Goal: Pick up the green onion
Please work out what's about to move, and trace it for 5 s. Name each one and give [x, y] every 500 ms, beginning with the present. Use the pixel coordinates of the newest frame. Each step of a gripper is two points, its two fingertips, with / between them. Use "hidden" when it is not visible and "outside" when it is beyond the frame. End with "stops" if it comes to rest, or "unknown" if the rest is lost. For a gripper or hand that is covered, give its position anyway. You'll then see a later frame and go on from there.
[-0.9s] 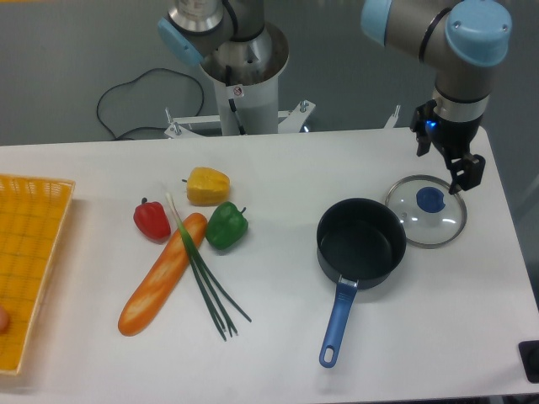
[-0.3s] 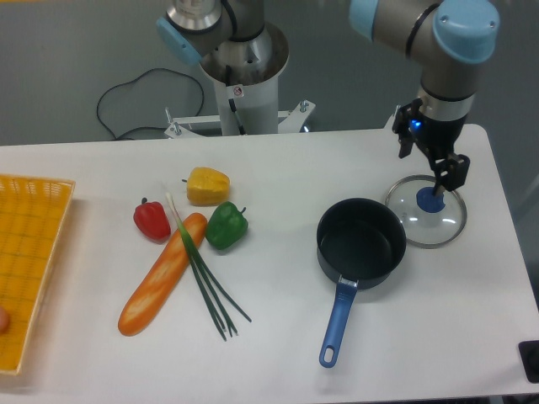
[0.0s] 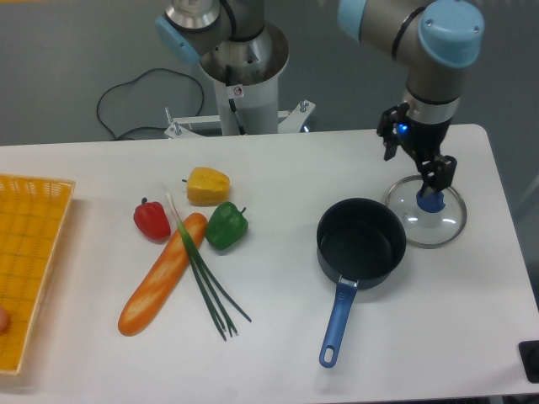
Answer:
gripper: [424, 193]/[391, 159] [395, 198]/[357, 169] [363, 214]/[318, 192] [339, 229]/[292, 211] [323, 231]/[274, 220] [265, 239]/[216, 236] [235, 248]/[187, 243] [227, 258]/[181, 255] [232, 266]/[186, 264] [233, 274]/[188, 271] [231, 279]/[186, 275]

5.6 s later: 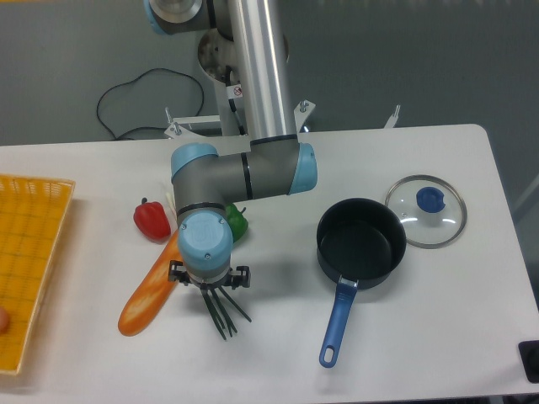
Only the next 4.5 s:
green onion: [201, 268] [201, 268] [201, 268] [201, 267] [204, 266] [208, 266] [204, 260] [219, 257] [257, 255] [279, 253]
gripper: [233, 285]/[189, 282] [232, 284]/[189, 280] [231, 284]/[190, 281] [225, 284]/[198, 282] [217, 285]/[203, 284] [213, 286]/[209, 286] [210, 276]/[206, 276] [202, 275]/[198, 274] [231, 272]/[228, 270] [299, 267]/[295, 266]

